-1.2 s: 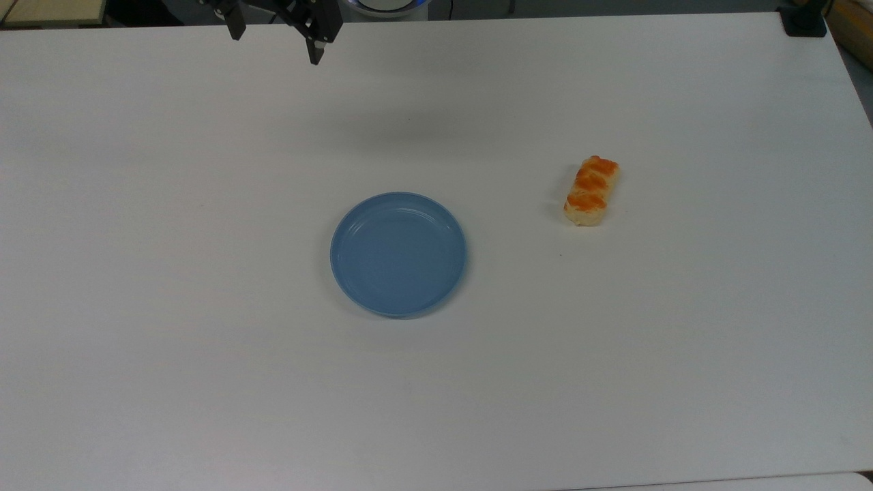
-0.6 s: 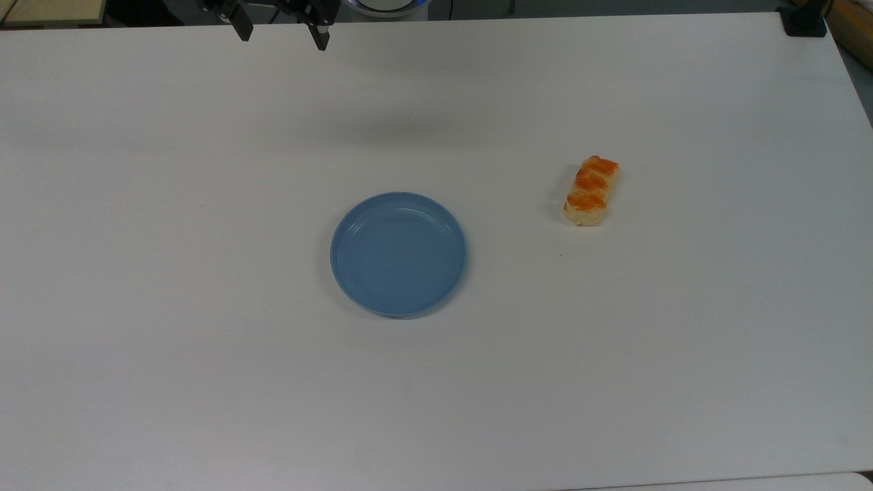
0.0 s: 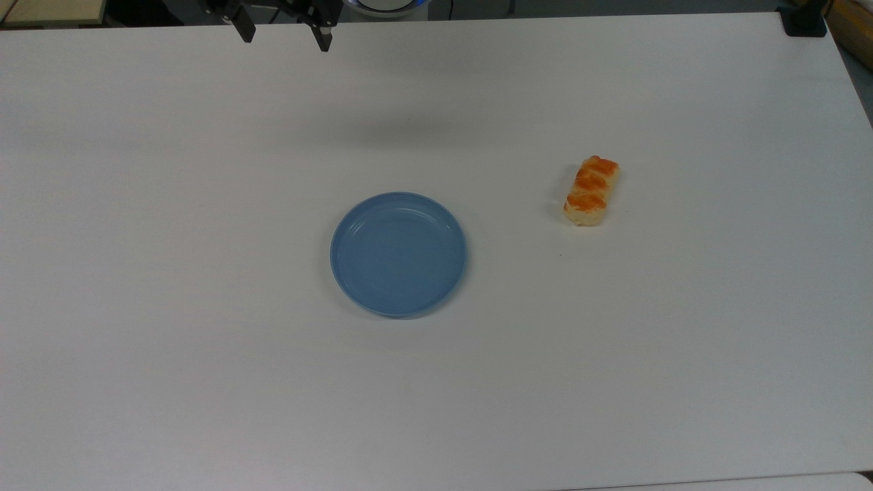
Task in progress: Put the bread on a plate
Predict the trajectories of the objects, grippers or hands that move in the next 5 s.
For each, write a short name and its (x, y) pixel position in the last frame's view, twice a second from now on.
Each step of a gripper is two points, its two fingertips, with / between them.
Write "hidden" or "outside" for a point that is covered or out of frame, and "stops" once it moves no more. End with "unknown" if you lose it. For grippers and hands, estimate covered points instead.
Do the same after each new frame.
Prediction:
golden bread roll: (591, 191) (591, 191) (591, 191) (591, 191) (591, 191) (591, 191) (585, 196) (546, 210) (432, 238) (394, 261) (390, 263)
gripper: (252, 33)/(324, 45) (292, 57)/(363, 65) (401, 79)/(472, 77) (494, 131)/(559, 134) (548, 144)/(607, 155) (565, 170)/(618, 185) (568, 189)/(602, 201) (544, 207)/(570, 216) (409, 233)/(436, 245) (370, 240)/(413, 262) (345, 215)/(403, 242)

